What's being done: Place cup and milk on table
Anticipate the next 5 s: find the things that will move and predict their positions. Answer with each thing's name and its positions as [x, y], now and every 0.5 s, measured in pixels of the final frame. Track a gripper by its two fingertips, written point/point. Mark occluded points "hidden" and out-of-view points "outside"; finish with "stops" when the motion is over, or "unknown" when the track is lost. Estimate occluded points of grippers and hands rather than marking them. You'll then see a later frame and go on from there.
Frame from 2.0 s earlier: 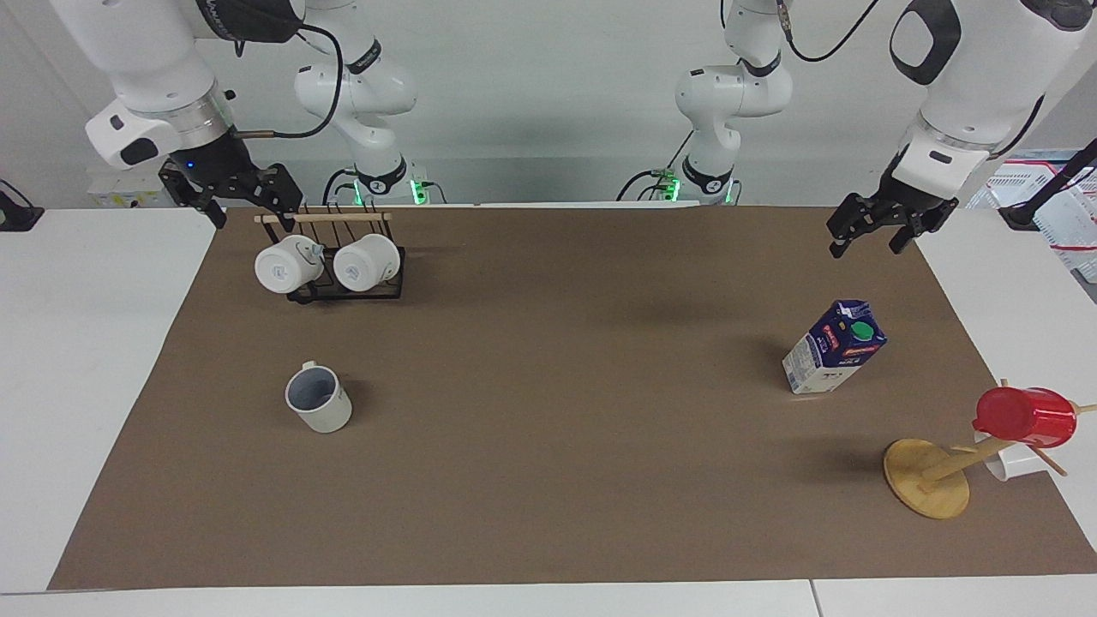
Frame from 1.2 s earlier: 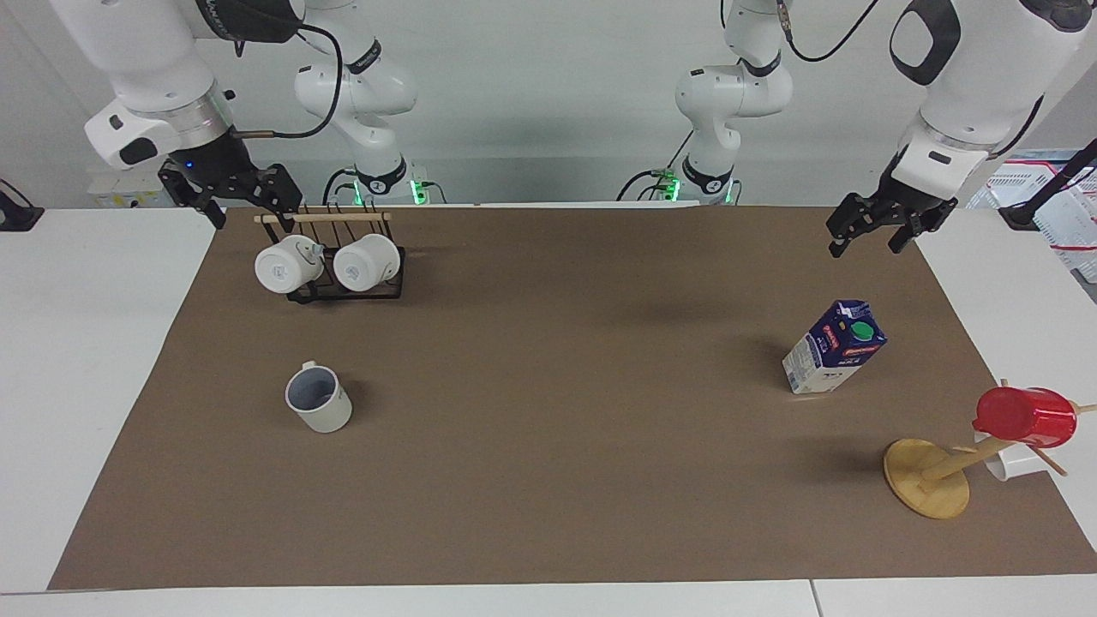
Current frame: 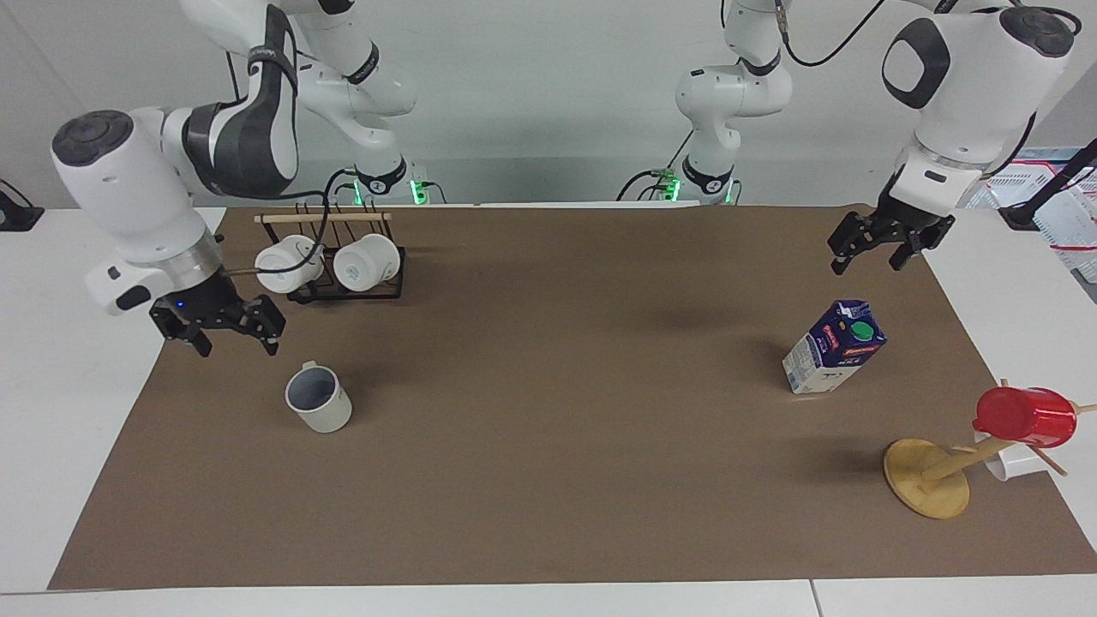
white mug with dark interior: [319, 398] [319, 398] [319, 398] [325, 403] [364, 388] [491, 362] [532, 360] [542, 359] stops
blue and white milk carton: [833, 348] [833, 348] [833, 348] [830, 348] [835, 348] [843, 348] [847, 344] [847, 342] [826, 340] [759, 343] [670, 348]
robot's left gripper: [840, 271]/[894, 266] [848, 306]/[899, 299] [831, 334]/[880, 328] [836, 337]/[864, 333] [844, 335]/[865, 332] [853, 330]/[875, 328] [858, 325]/[879, 322] [864, 321]/[886, 318] [836, 318]/[859, 316] [764, 321]/[787, 319] [663, 329]/[685, 327]
robot's right gripper: [210, 351]/[272, 350] [244, 399]/[299, 398] [265, 410]/[314, 405] [298, 411]/[305, 411] [336, 397]/[338, 396] [467, 368]/[470, 368] [509, 367]/[511, 366] [520, 367]/[522, 366] [517, 370]/[524, 367] [474, 360]/[523, 350] [344, 321]/[403, 323]

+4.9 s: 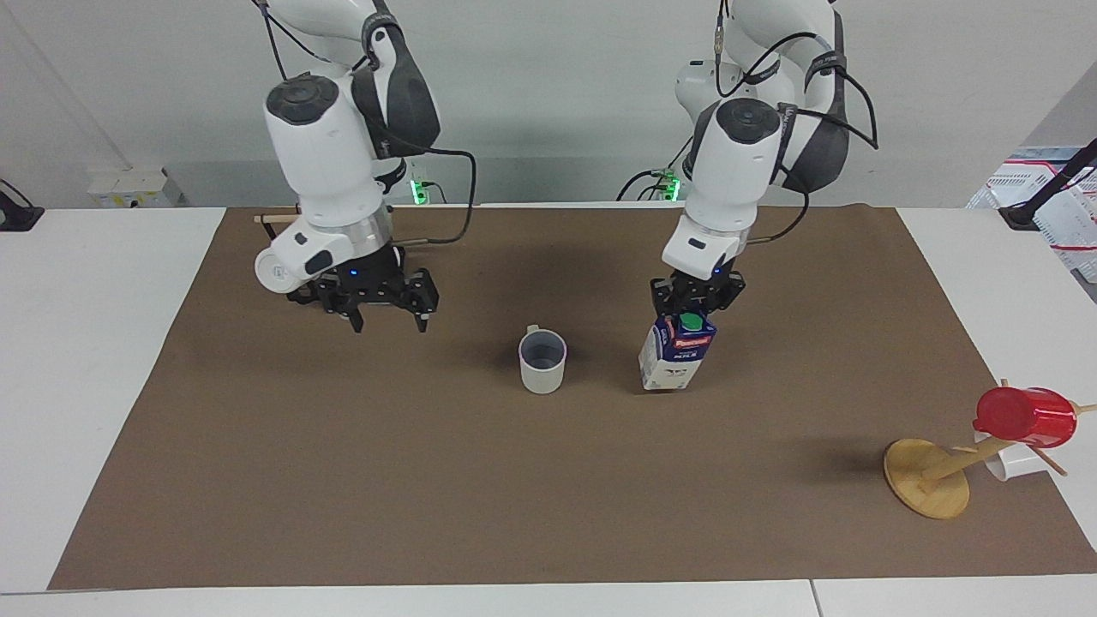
blue and white milk carton: [677, 348] [620, 348] [610, 350] [603, 354] stops
robot's left gripper: [674, 329]/[696, 326] [613, 329]/[636, 326] [601, 331]/[624, 329] [595, 335]/[617, 333] [589, 328]/[611, 325] [589, 327]/[611, 324] [581, 326]/[632, 319] [622, 319]/[675, 309] [744, 324]/[799, 314] [822, 297]/[875, 291] [852, 257]/[907, 255]
robot's right gripper: [360, 327]/[419, 327] [242, 270]/[306, 275] [219, 224]/[284, 230] [224, 227]/[288, 233] stops

